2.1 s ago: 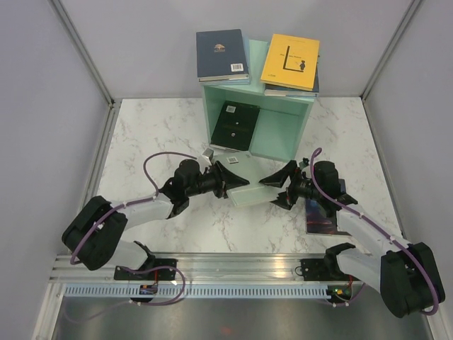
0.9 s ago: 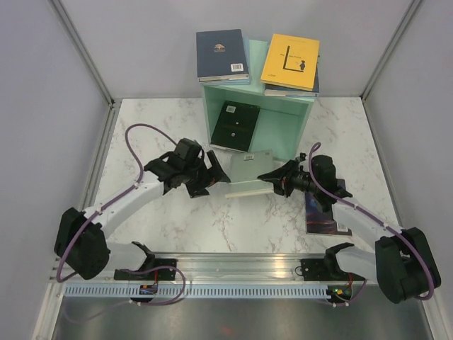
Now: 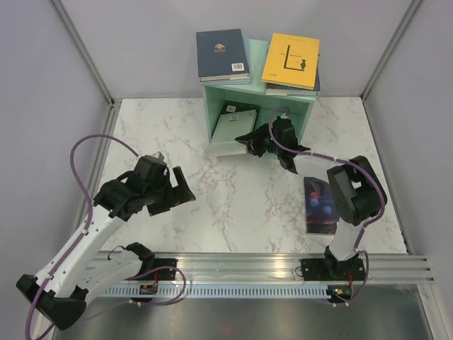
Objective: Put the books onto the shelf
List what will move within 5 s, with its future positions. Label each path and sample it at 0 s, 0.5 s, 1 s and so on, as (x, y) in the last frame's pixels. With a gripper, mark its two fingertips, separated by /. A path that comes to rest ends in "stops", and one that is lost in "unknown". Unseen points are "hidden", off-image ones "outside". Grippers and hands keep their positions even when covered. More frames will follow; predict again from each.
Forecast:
pale green book: (232, 132) (233, 121) (235, 127) stops
dark purple illustrated book: (328, 206) (328, 206) (328, 206) (328, 206) (328, 206) (323, 207) (306, 211) (272, 220) (270, 224) (271, 222) (277, 213)
robot's left gripper: (170, 207)/(194, 197) (165, 209)/(190, 202) (166, 209)/(191, 203) (175, 215)/(198, 207) (192, 217)/(215, 212) (193, 217)/(215, 212) (202, 218)/(224, 213) (235, 235)/(257, 234) (247, 229)/(269, 226) (249, 227)/(271, 222) (259, 227)/(278, 220)
robot's right gripper: (238, 139)/(239, 143) (237, 127)/(239, 132) (238, 139)/(249, 155) (260, 161)/(278, 173) (323, 187)/(338, 207) (346, 195)/(360, 214) (311, 185)/(324, 202) (289, 198)/(300, 215) (281, 217)/(290, 235) (281, 218)/(287, 231) (283, 207)/(286, 214)

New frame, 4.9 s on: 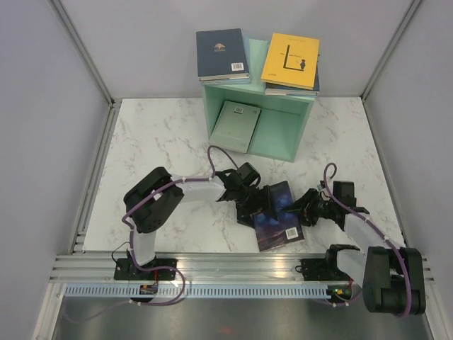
dark purple illustrated book: (275, 216) (282, 203) (297, 197) (306, 198) (308, 198) (293, 201) (275, 210) (267, 214) (263, 213) (241, 203) (242, 189)
robot's left gripper: (257, 227)/(277, 220) (267, 221)/(285, 213) (252, 217)/(268, 207) (239, 218)/(257, 210) (234, 222)/(253, 215) (237, 218)/(256, 211) (242, 217)/(260, 210) (256, 221)/(270, 211) (263, 214)/(265, 212) (241, 206)/(244, 204) (241, 190)/(244, 187)
robot's right gripper: (282, 210)/(285, 216) (285, 188)/(289, 194) (250, 199)/(255, 205) (303, 173)/(306, 177) (333, 196)/(335, 201) (314, 192)/(317, 196) (295, 205)/(297, 208) (287, 212)/(288, 215) (284, 218)/(286, 222) (279, 202)/(290, 219) (260, 193)/(267, 210)

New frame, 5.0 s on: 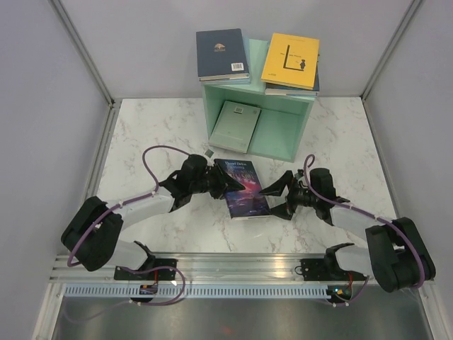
dark purple illustrated book: (242, 188) (244, 185) (246, 183) (243, 163) (241, 138) (238, 129) (233, 118) stops
robot's left gripper: (241, 190)/(244, 187) (246, 187)/(248, 184) (248, 183)/(252, 175) (206, 184)/(221, 171) (181, 197)/(200, 186) (175, 201)/(197, 193) (173, 195)/(195, 188) (176, 196)/(198, 189) (175, 197)/(197, 190) (170, 178)/(193, 170) (151, 139)/(176, 136)
robot's right gripper: (260, 193)/(266, 210) (261, 189)/(262, 197) (256, 181)/(257, 187) (248, 169)/(249, 173) (243, 137)/(245, 140) (238, 133)/(240, 136) (234, 120)/(240, 129) (240, 129)/(252, 141) (254, 152)/(269, 161) (238, 168)/(255, 172) (290, 153)/(309, 150)

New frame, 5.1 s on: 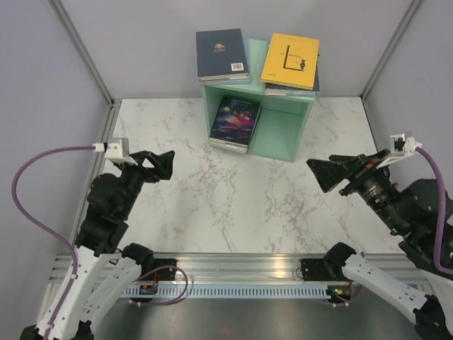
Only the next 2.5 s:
robot's left gripper: (148, 149)/(173, 149) (145, 171)/(169, 168) (144, 171)/(167, 169) (151, 164)/(173, 164) stops
robot's right gripper: (309, 157)/(329, 154) (313, 170)/(336, 167) (308, 173)/(333, 172) (291, 182)/(317, 178) (314, 171)/(337, 175) (305, 158)/(328, 158)

